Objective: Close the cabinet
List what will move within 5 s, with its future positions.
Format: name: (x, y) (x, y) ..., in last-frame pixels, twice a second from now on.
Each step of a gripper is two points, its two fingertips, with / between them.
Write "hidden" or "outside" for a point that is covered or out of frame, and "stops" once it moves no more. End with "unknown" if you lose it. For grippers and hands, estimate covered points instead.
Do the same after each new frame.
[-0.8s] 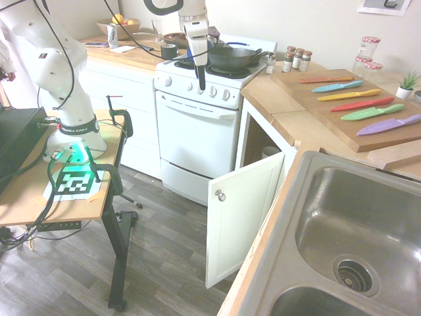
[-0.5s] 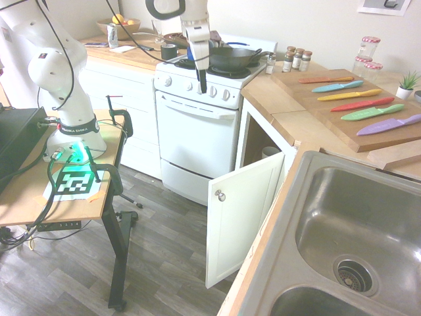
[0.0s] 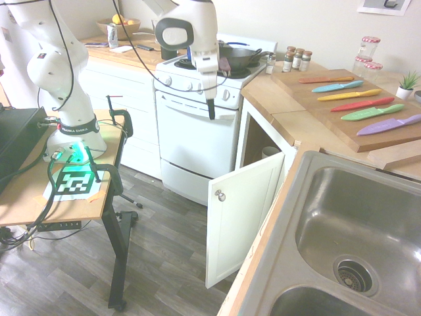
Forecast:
gripper: (212, 116)/(210, 105) (228, 142)/(226, 128) (236, 166)/(233, 149) (238, 185)/(238, 165) (245, 201)/(244, 179) (245, 202)/(245, 181) (244, 206)/(243, 185) (244, 202)/(244, 188) (241, 201)/(241, 198) (237, 193)/(237, 193) (232, 180)/(232, 180)

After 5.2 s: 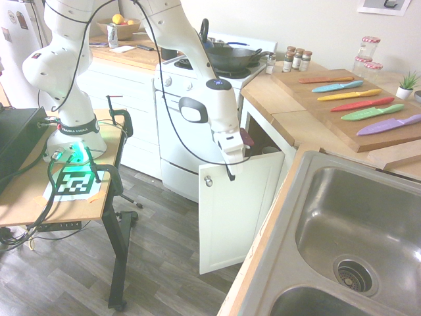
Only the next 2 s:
white cabinet door: (236, 210) (234, 201) (236, 195) (240, 189) (244, 186)
gripper: (232, 176)/(232, 176) (229, 161)/(229, 161) (231, 151)/(231, 151) (234, 141)/(234, 141) (244, 137)/(244, 137)

